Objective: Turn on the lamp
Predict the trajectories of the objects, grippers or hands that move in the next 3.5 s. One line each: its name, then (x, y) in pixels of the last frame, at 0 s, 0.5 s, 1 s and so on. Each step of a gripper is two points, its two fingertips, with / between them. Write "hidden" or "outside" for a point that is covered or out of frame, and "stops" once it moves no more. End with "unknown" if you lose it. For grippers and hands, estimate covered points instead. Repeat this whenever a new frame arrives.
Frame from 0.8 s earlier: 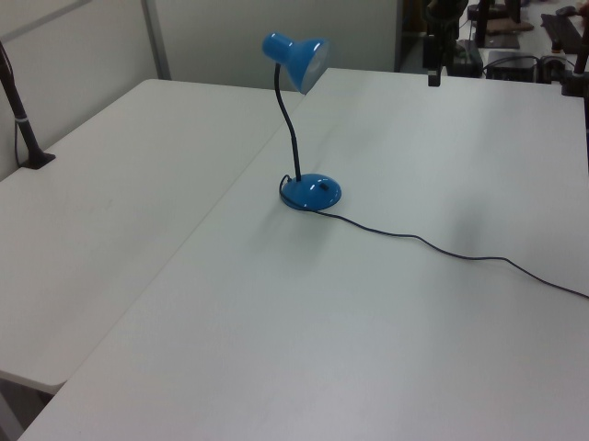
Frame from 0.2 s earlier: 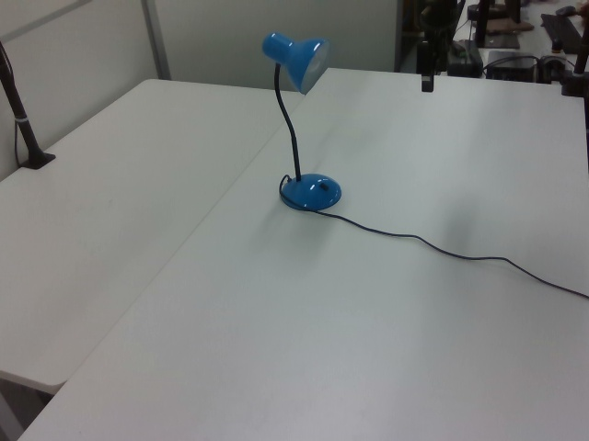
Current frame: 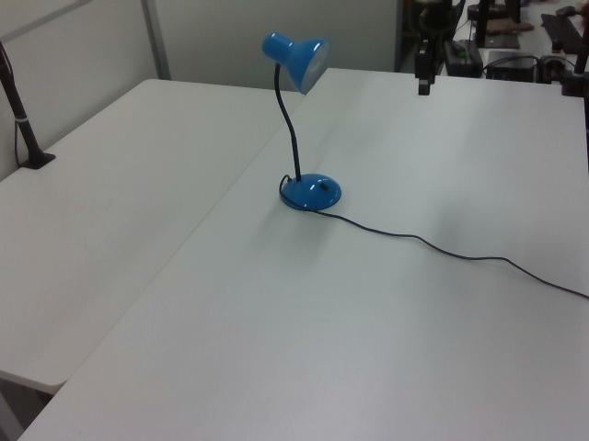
robot gripper: (423, 94)/(424, 92) (371, 140)/(372, 138) (325, 180)/(327, 179) (321, 187)/(323, 185) (319, 184)/(320, 182) (342, 156)/(344, 154) (396, 120)/(397, 119) (431, 105)/(432, 103)

